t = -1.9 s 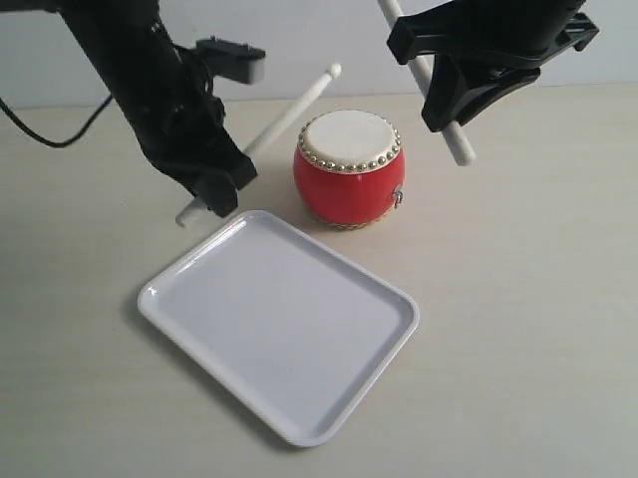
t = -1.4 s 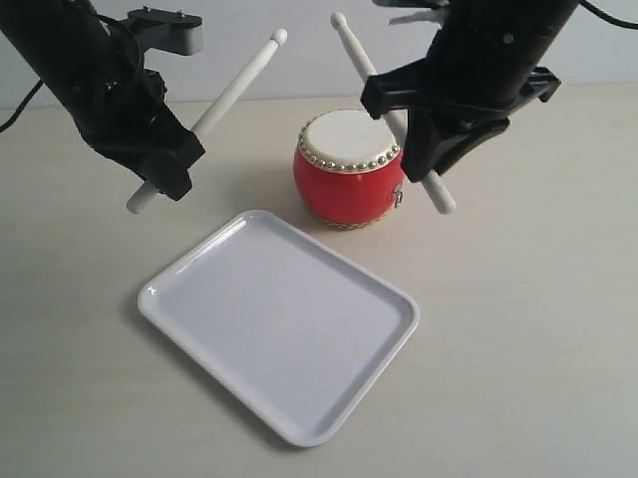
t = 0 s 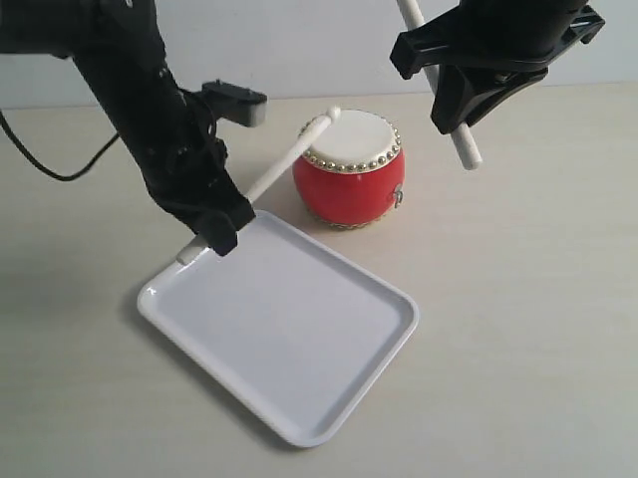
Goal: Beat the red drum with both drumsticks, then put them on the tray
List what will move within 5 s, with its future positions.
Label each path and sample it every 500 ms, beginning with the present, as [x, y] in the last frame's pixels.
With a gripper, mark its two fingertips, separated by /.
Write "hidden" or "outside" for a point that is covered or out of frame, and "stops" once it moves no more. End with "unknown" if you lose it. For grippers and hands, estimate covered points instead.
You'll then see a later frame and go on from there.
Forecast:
white wooden drumstick: [258, 186] [241, 179] [235, 149] [243, 176] [257, 224] [91, 151] [13, 177] [5, 214] [5, 214] [8, 202] [54, 215]
white wooden drumstick: [432, 63] [404, 138] [393, 187] [414, 137] [441, 54] [367, 179] [335, 261] [308, 263] [290, 279] [290, 302] [290, 306]
robot's left gripper: [221, 245]/[231, 252] [212, 221]/[222, 227] [199, 228]/[210, 235] [203, 222]/[214, 229] [227, 292]/[236, 297] [119, 189]/[132, 190] [41, 209]/[57, 212] [40, 213]/[56, 216] [40, 212]/[56, 215] [38, 210]/[55, 213] [146, 298]/[158, 297]
robot's right gripper: [439, 125]/[456, 121] [417, 148]/[434, 145] [403, 253]/[419, 250] [413, 285]/[429, 282] [441, 114]/[459, 110] [392, 240]/[407, 233] [374, 332]/[386, 321] [353, 317]/[363, 306] [330, 342]/[339, 330] [335, 343]/[346, 328] [283, 216]/[314, 193]

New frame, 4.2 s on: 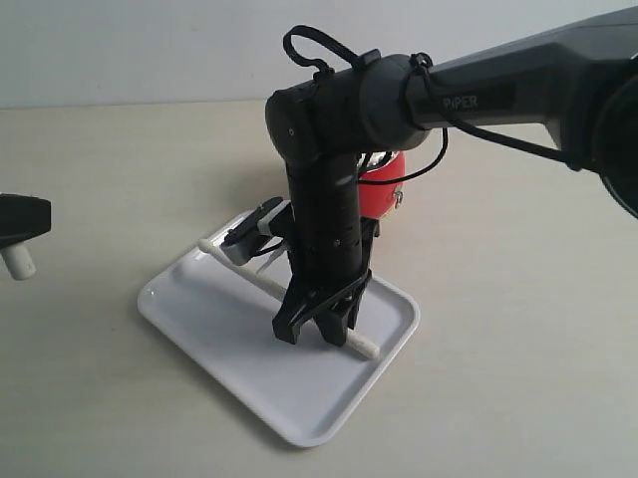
white wooden drumstick: [5, 214] [10, 193] [96, 242] [118, 246] [120, 219] [182, 198] [332, 159] [328, 232] [345, 256] [327, 271] [318, 269]
robot's left gripper: [39, 211]/[55, 214] [40, 211]/[56, 214] [184, 331]/[192, 330] [194, 330]/[201, 331] [203, 305]/[209, 305] [197, 302]/[219, 302] [203, 283]/[204, 282] [51, 165]/[51, 165] [25, 190]/[26, 189] [29, 207]/[29, 207] [29, 203]/[29, 203]
robot's right gripper: [335, 342]/[343, 330] [330, 343]/[349, 318] [218, 181]/[257, 167] [97, 217]/[142, 206] [97, 248]/[138, 237] [116, 239]/[134, 234] [322, 187]/[334, 180] [326, 255]/[335, 245] [348, 280]/[356, 269] [330, 294]/[337, 282] [310, 287]/[316, 276]

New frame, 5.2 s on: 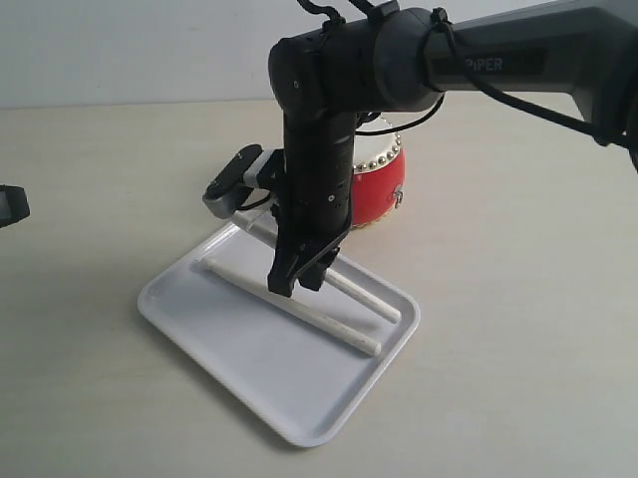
white wooden drumstick: [290, 306] [279, 314] stops
robot's left gripper: [29, 203]/[29, 203] [29, 203]/[29, 203] [20, 193]/[20, 193] outside [55, 141]/[55, 141] [52, 138]/[53, 138] outside outside outside outside outside
robot's right gripper: [310, 286]/[316, 275] [306, 289]/[317, 270] [357, 137]/[358, 137] [561, 85]/[562, 85] outside outside outside stops

